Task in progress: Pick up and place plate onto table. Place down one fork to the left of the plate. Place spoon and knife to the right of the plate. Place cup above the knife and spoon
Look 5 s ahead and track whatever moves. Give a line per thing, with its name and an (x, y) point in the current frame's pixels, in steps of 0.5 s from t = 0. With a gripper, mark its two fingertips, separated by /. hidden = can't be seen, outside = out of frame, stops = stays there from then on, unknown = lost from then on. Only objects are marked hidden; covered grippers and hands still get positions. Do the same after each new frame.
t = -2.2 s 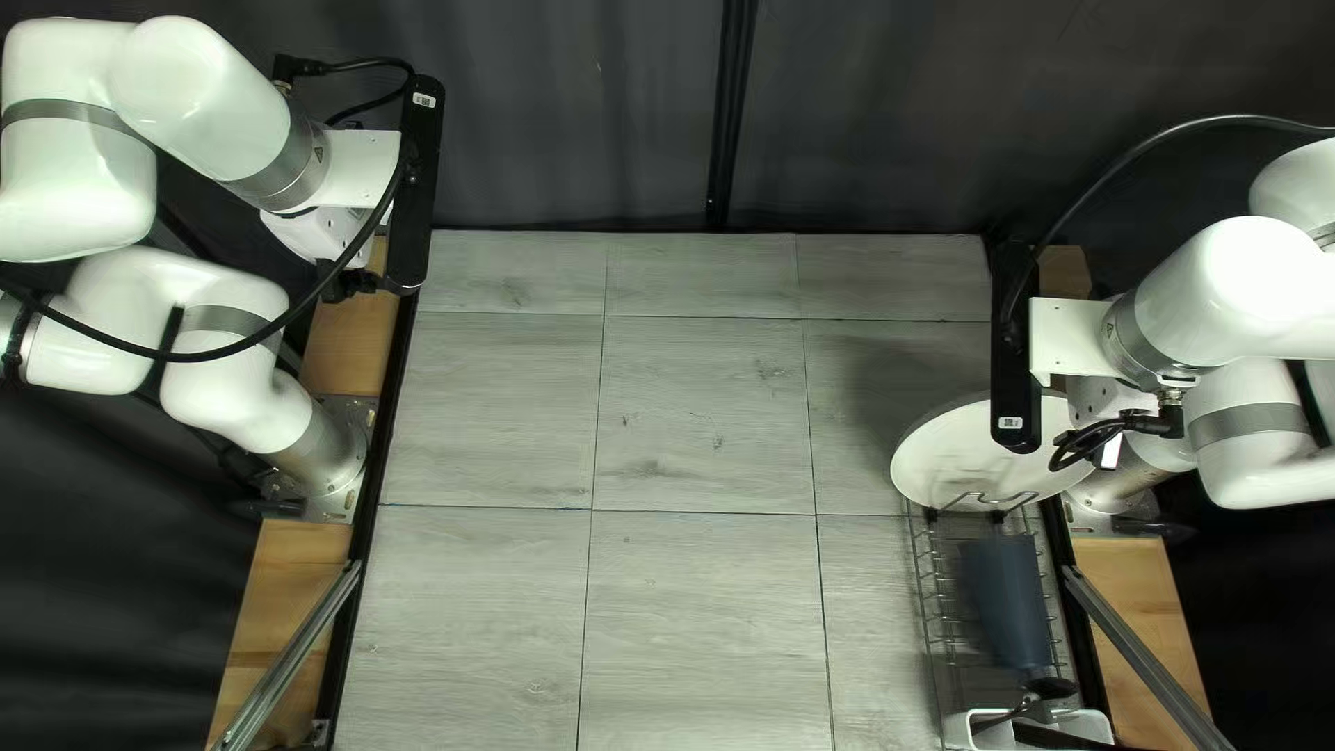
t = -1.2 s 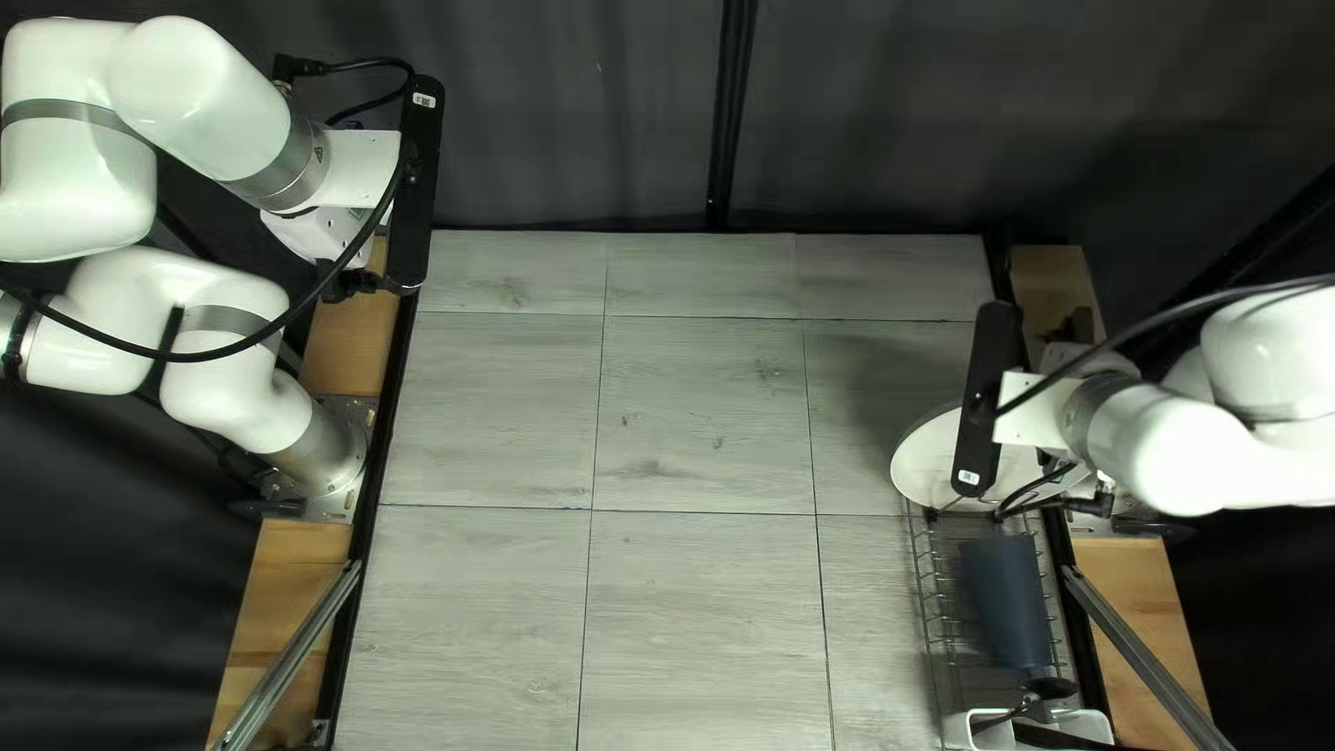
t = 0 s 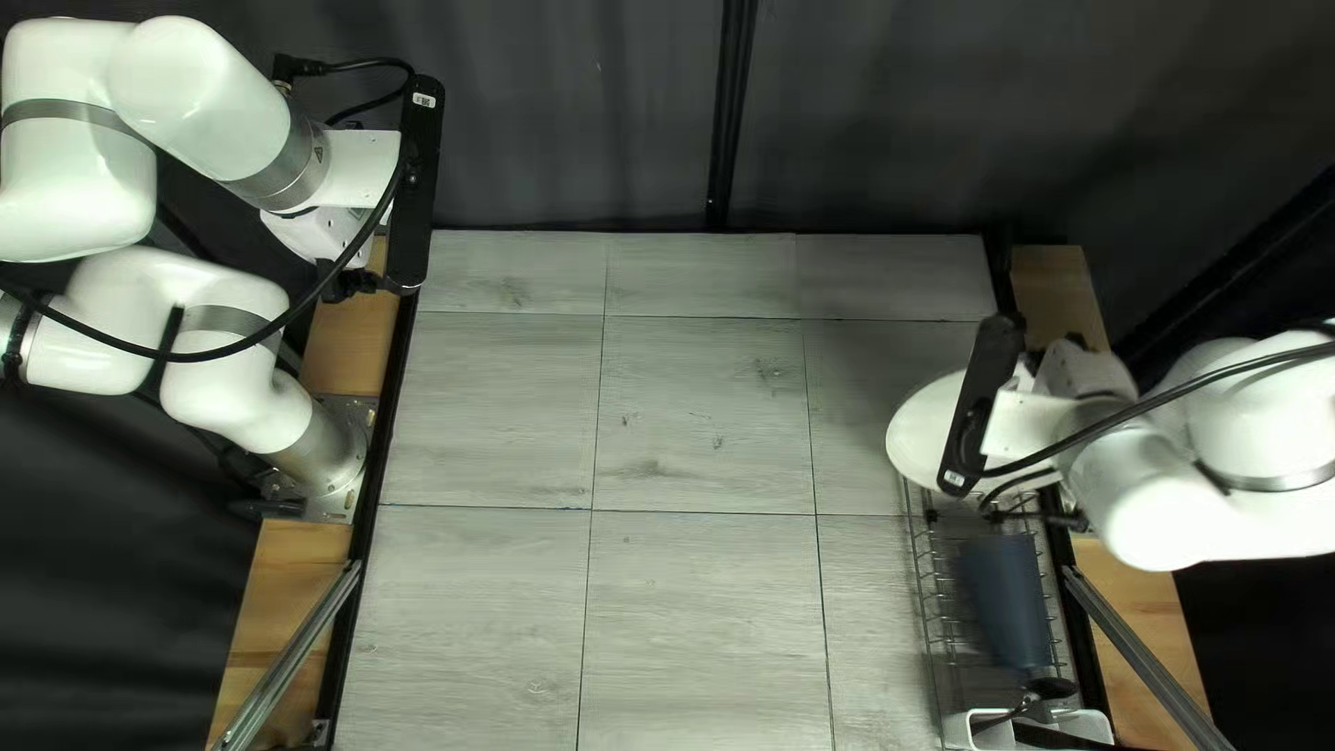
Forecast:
white plate: (991, 430) (977, 368) (894, 394) (810, 420) (734, 439) (700, 439) (691, 447) stops
robot's right gripper: (1040, 361)/(1040, 361) (1023, 271)/(1023, 271) (855, 323)/(855, 323) (816, 339)/(816, 339) (736, 337)/(736, 337) (707, 346)/(707, 346) (697, 379)/(700, 322) (707, 377)/(710, 315) (863, 467)/(864, 387) (904, 484)/(907, 400) (988, 622)/(1004, 538)

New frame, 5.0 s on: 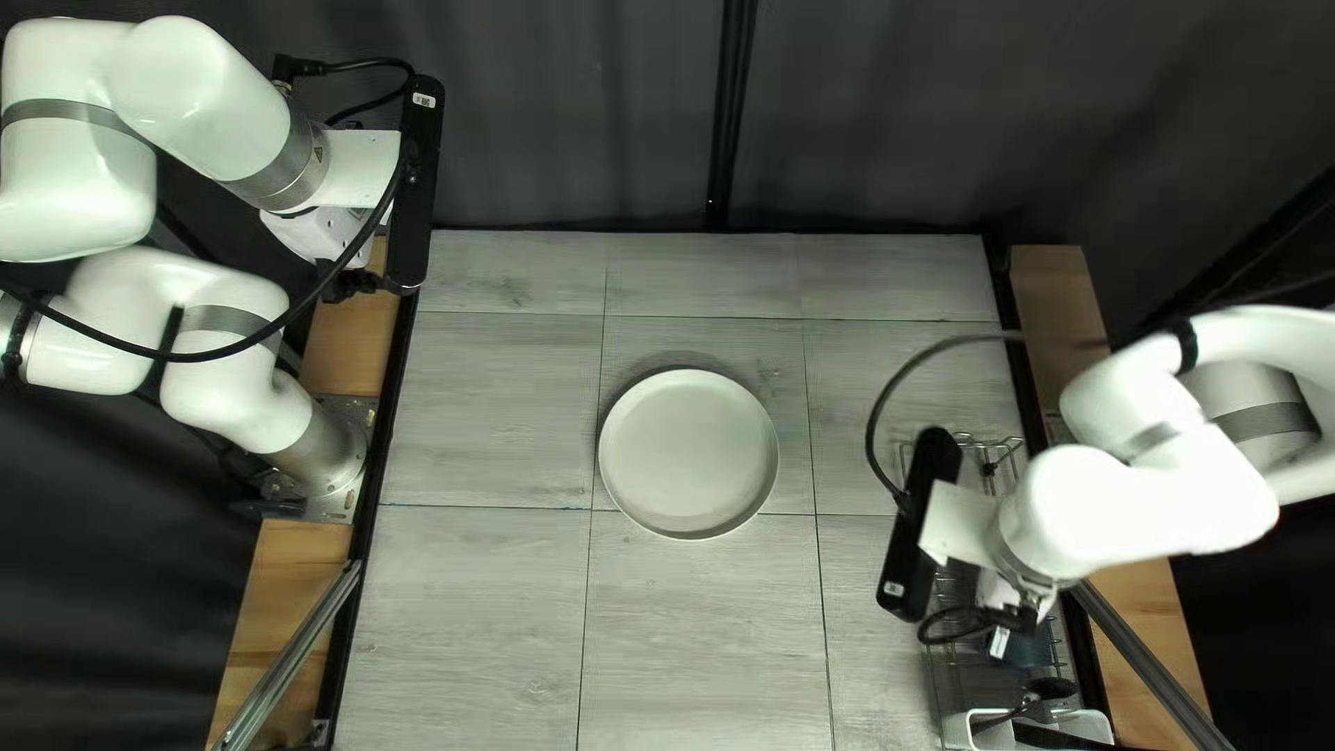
black spoon: (1026, 703) (1026, 703) (1026, 703) (1026, 703) (1029, 704) (1021, 619) (962, 514) (880, 434) (869, 432) (859, 440) (833, 460)
robot's right gripper: (988, 621)/(1004, 537) (1030, 671)/(1057, 593) (1056, 712)/(1076, 631) (1061, 676)/(1061, 676) (1077, 668)/(1077, 668) (1108, 588)/(1108, 588) (963, 410)/(963, 410) (899, 359)/(899, 359) (872, 360)/(872, 360) (862, 356)/(862, 356) (836, 390)/(836, 390)

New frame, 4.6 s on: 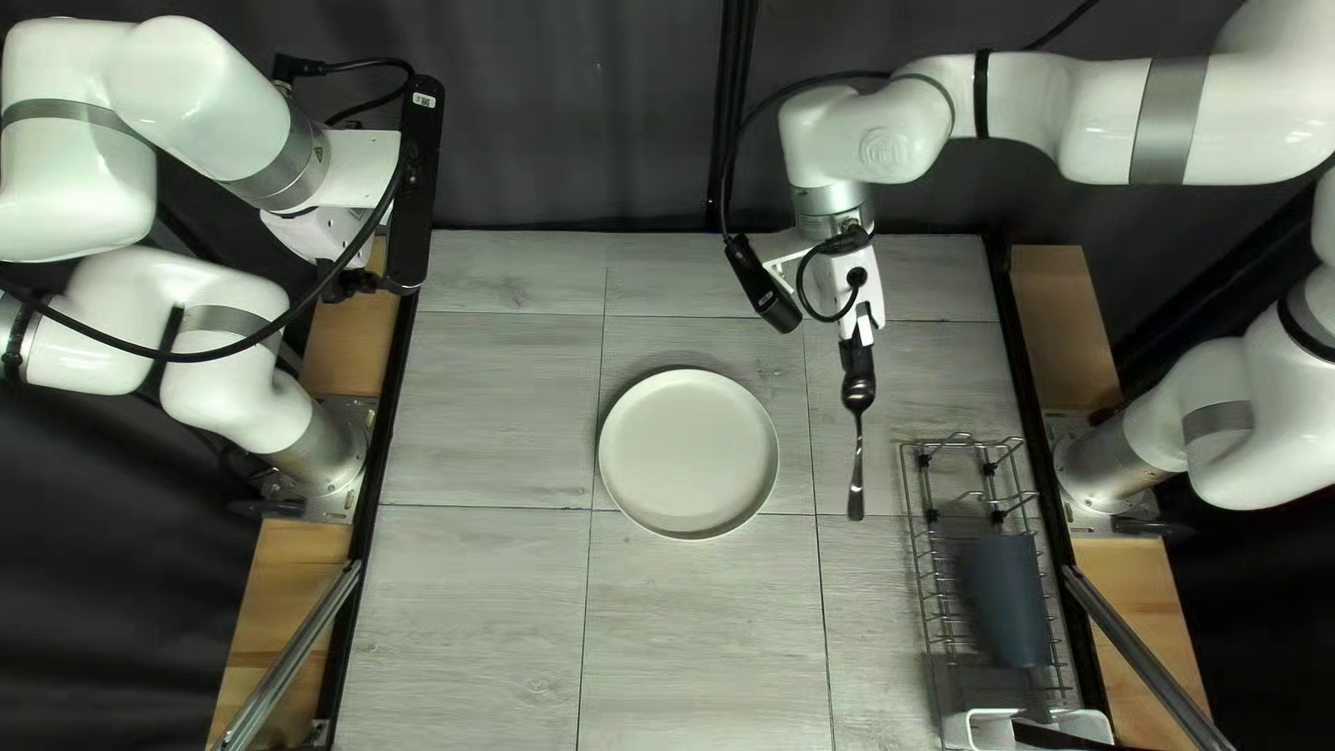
black spoon: (857, 442) (827, 464) (816, 463) (812, 457) (808, 451) stops
robot's right gripper: (857, 364)/(857, 364) (831, 393)/(831, 393) (813, 395)/(813, 395) (812, 390)/(795, 375) (812, 383)/(789, 357) (839, 377)/(823, 331) (880, 428)/(869, 364) (917, 523)/(911, 449) (946, 605)/(943, 523) (984, 667)/(984, 580) (1006, 703)/(1015, 614)

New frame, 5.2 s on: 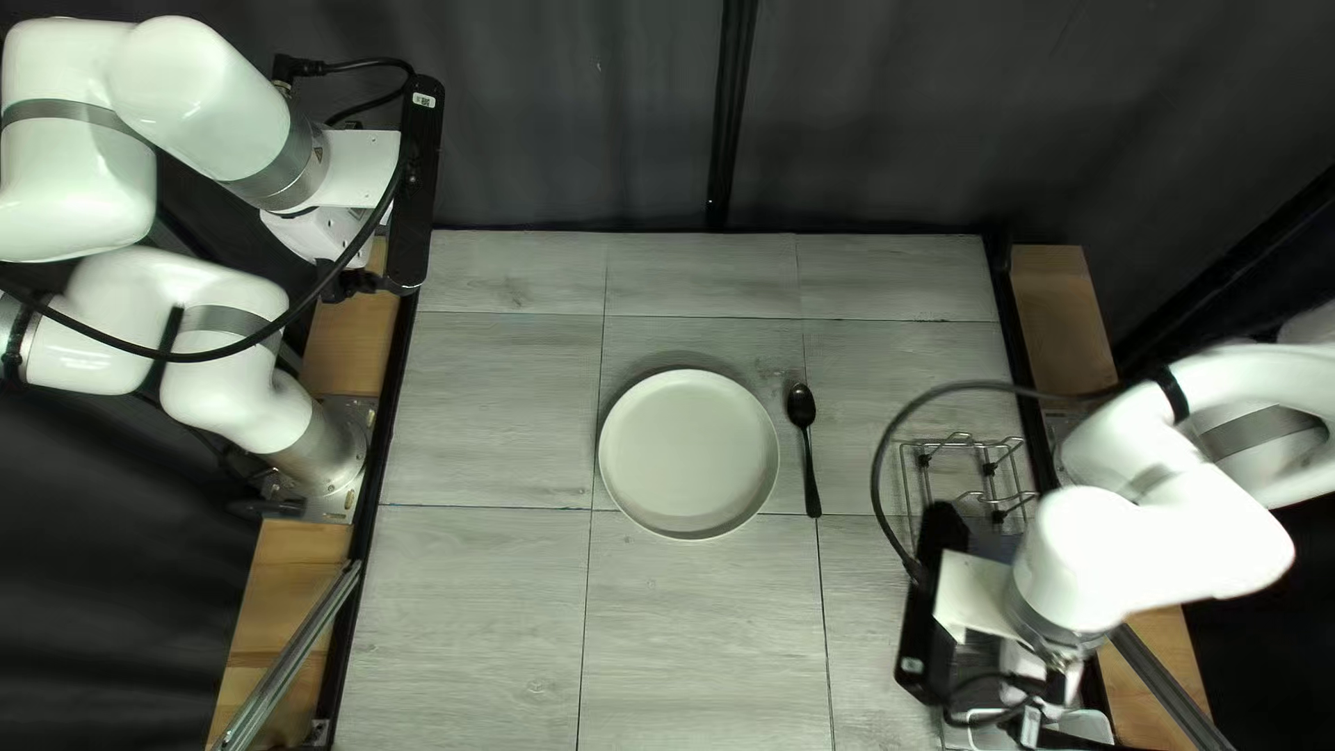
dark fork: hidden hidden hidden hidden hidden hidden hidden hidden (953, 590) (915, 551) (842, 474)
robot's left gripper: (381, 197)/(371, 282) (381, 197)/(371, 282) (381, 197)/(371, 282) (381, 197)/(371, 282) (381, 197)/(371, 282) (381, 197)/(371, 282) (381, 197)/(371, 282) (381, 197)/(371, 282) (381, 197)/(371, 282) (381, 197)/(371, 282) (444, 248)/(436, 331)
robot's right gripper: (1018, 723)/(1024, 633) outside/(1064, 666) outside/(1082, 671) outside/(1092, 673) outside/(1078, 669) outside/(1062, 670) (1056, 709)/(1056, 709) (1093, 703)/(1093, 703) (1094, 617)/(1094, 617) (912, 490)/(912, 490) (884, 477)/(884, 477)

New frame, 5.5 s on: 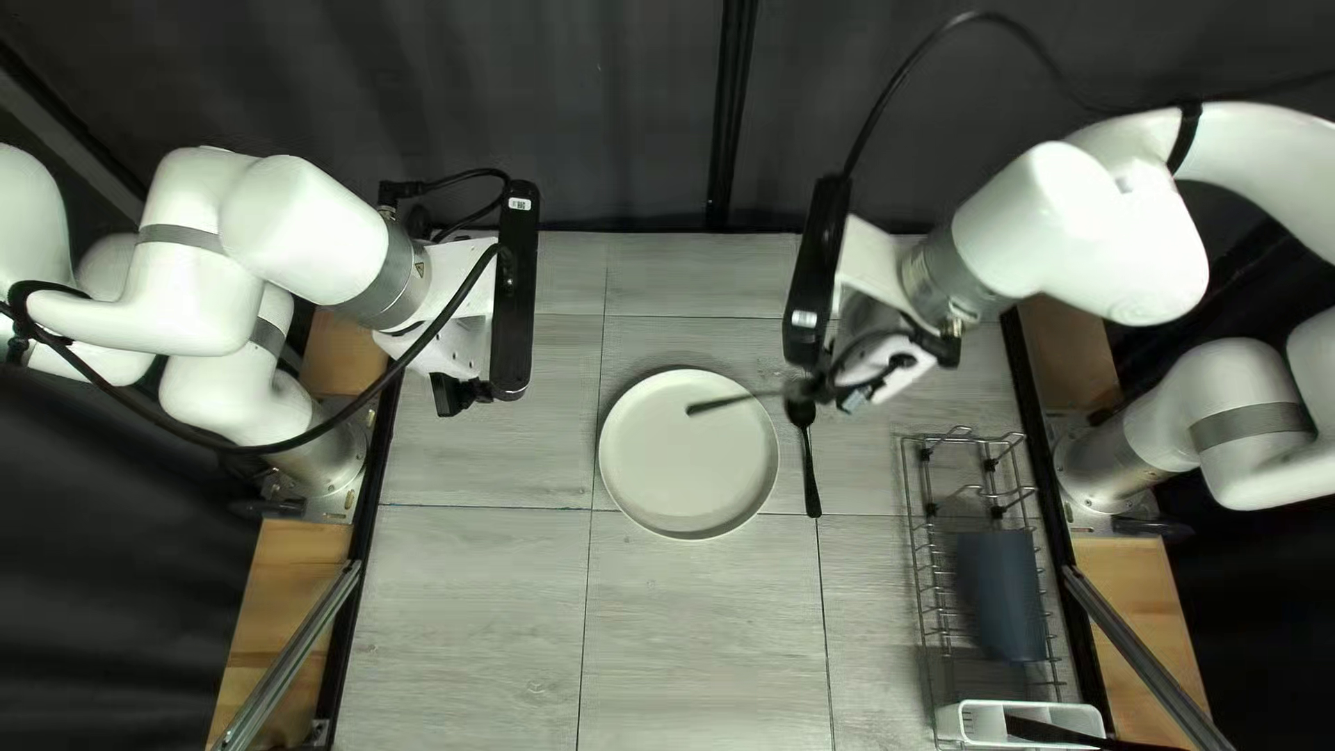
dark fork: (765, 394) (749, 374) (749, 373) (749, 373) (749, 373) (736, 371) (706, 367) (645, 370) (623, 379) (586, 400) (573, 420)
robot's left gripper: (495, 308)/(488, 392) (505, 313)/(509, 393) (582, 317)/(589, 396) (676, 344)/(681, 426) (698, 345)/(703, 426) (706, 386)/(706, 386) (692, 382)/(692, 382) (594, 391)/(594, 391) (586, 398)/(586, 398) (550, 433)/(550, 433) (546, 450)/(546, 450)
robot's right gripper: (817, 381)/(817, 381) (805, 359)/(805, 359) (805, 359)/(805, 359) (805, 359)/(805, 359) (805, 359)/(805, 359) (805, 359)/(805, 359) (805, 392)/(819, 318) (805, 392)/(819, 318) (809, 389)/(823, 315) (909, 317)/(923, 245) (910, 316)/(924, 244)

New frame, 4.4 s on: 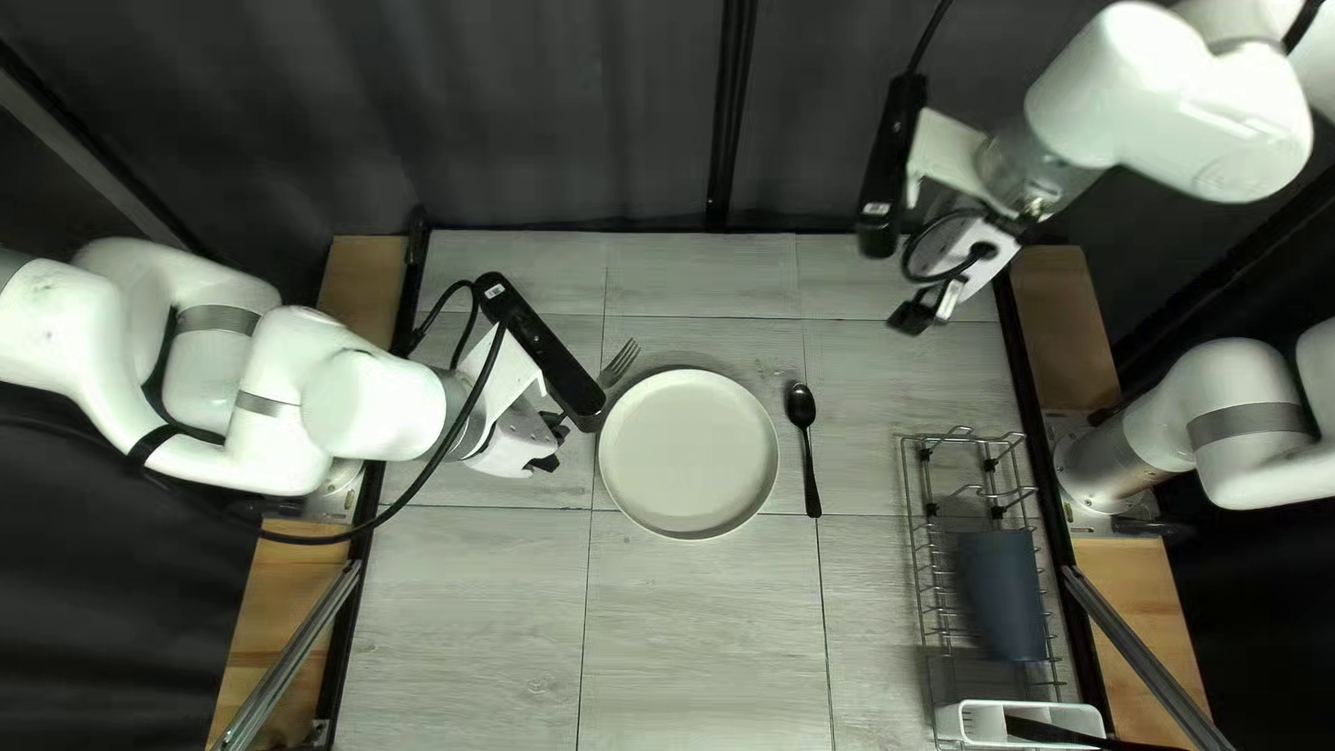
dark fork: (590, 394) (576, 415) (563, 435) (551, 450) (556, 455) stops
robot's left gripper: (550, 433)/(550, 433) (546, 448)/(546, 448) (543, 472)/(543, 472) (541, 480)/(541, 480) (550, 484)/(550, 484) (518, 481)/(584, 486) (500, 436)/(569, 451) (469, 372)/(531, 409) (394, 318)/(441, 373) (337, 291)/(366, 358) (336, 266)/(343, 339)
robot's right gripper: (902, 323)/(916, 251) (910, 316)/(924, 244) (910, 316)/(924, 244) (910, 316)/(924, 244) (910, 316)/(924, 244) (910, 316)/(924, 244) (910, 316)/(924, 244) (910, 316)/(924, 244) (910, 316)/(924, 244) (910, 316)/(924, 244) (929, 358)/(936, 280)

